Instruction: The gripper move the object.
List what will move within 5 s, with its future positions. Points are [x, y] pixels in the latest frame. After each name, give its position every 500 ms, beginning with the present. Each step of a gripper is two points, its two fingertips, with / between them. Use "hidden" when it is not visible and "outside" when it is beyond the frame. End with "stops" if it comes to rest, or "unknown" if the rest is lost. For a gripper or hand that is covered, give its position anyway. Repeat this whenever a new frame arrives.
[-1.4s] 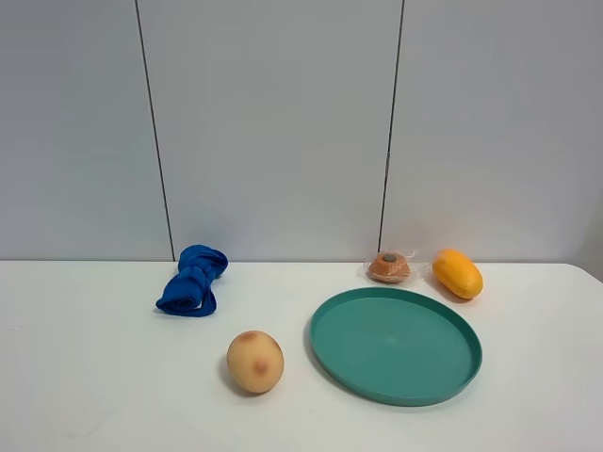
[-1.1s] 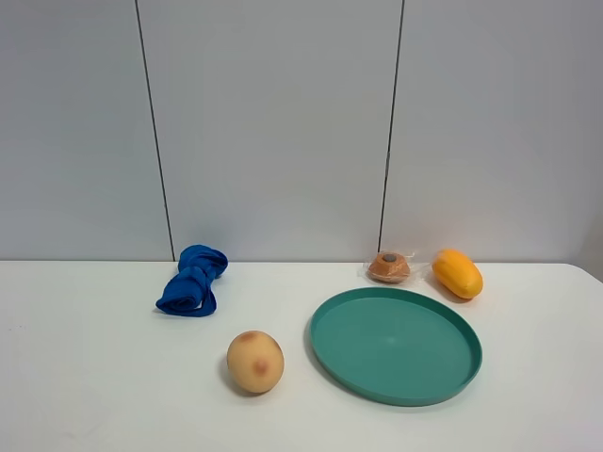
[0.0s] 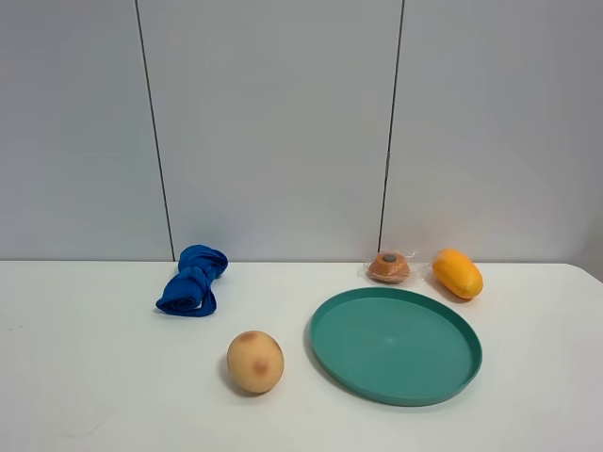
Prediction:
tan potato with brown spots: [255, 362] [255, 362] [255, 362] [255, 362] [255, 362] [255, 362] [254, 360] [259, 343] [305, 296] [402, 235] [499, 173]
black robot gripper: outside outside outside [146, 186]/[211, 200] [221, 269]/[277, 305] [227, 321]/[279, 363] [229, 338]/[272, 375] [239, 326]/[270, 352] [286, 282]/[315, 304] [385, 224]/[412, 241] [484, 166]/[509, 178]

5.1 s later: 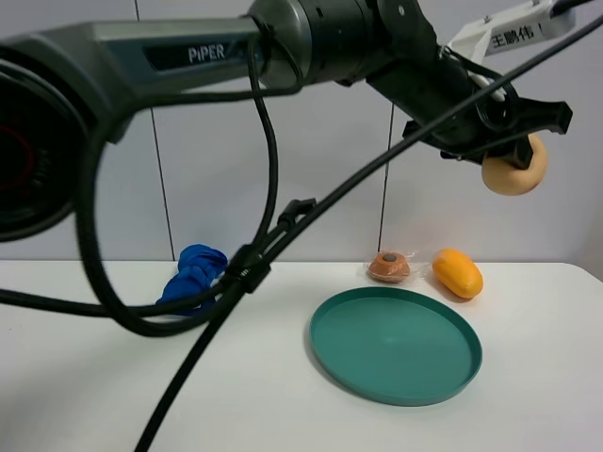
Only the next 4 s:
tan potato with brown spots: [514, 163] [532, 249] [539, 300] [536, 326] [535, 337] stops
black robot gripper: [500, 156]/[525, 168] [517, 243]/[542, 253] [521, 294]/[552, 303] [514, 316]/[555, 326] [462, 278]/[506, 292] [373, 191]/[415, 216] [241, 132]/[280, 159] outside outside

